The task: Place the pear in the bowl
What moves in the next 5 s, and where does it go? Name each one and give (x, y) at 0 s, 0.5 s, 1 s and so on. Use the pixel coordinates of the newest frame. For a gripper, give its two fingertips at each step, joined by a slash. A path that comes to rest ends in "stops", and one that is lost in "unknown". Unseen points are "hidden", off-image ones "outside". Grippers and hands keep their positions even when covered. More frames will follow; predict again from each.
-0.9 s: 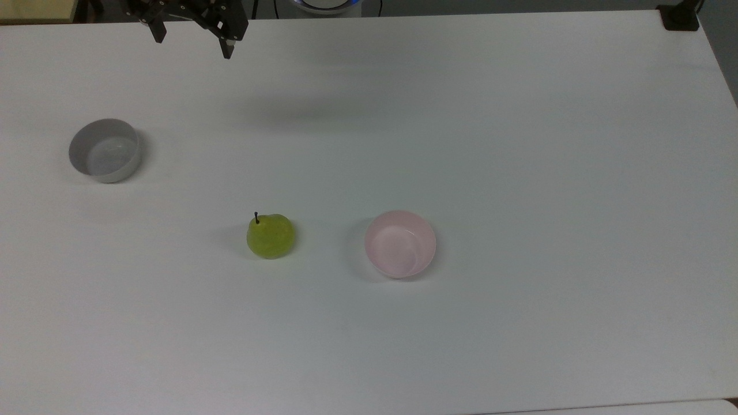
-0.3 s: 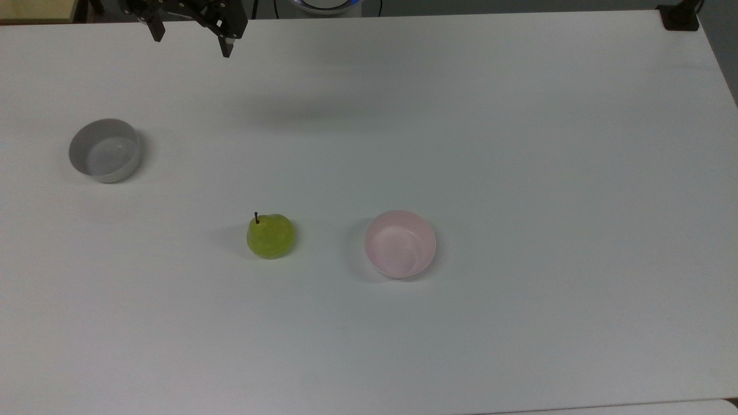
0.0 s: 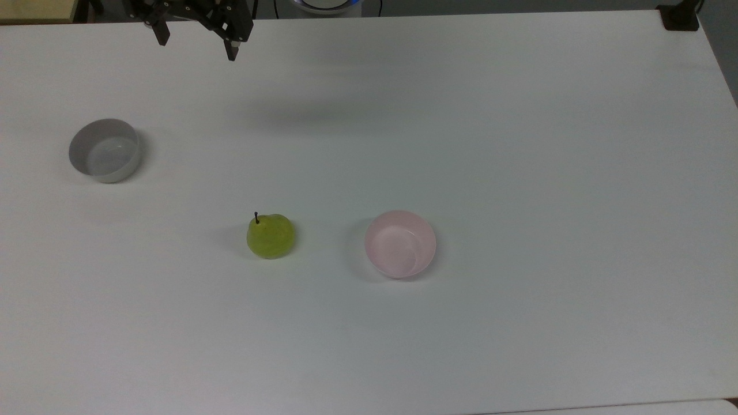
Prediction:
green pear: (271, 236) (271, 236) (271, 236) (271, 236) (271, 236) (270, 236) (267, 237) (264, 234) (279, 219) (377, 223) (403, 244)
gripper: (169, 40)/(231, 54) (185, 62)/(248, 75) (218, 96)/(283, 105) (262, 157)/(322, 162) (227, 171)/(286, 177) (243, 217)/(296, 221) (248, 227)/(289, 230) (247, 226)/(289, 230) (247, 203)/(293, 207) (363, 211)/(407, 213) (386, 234)/(426, 235)

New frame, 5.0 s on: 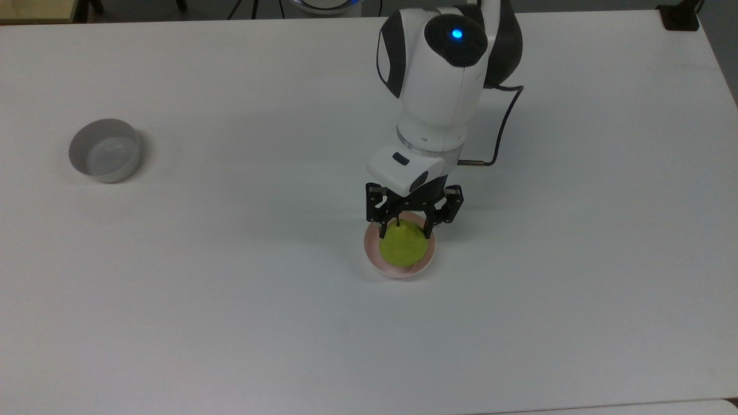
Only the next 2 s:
gripper: (386, 232)/(426, 233) (381, 235)/(433, 236) (326, 178)/(389, 184) (172, 75)/(235, 84) (148, 48)/(211, 60)

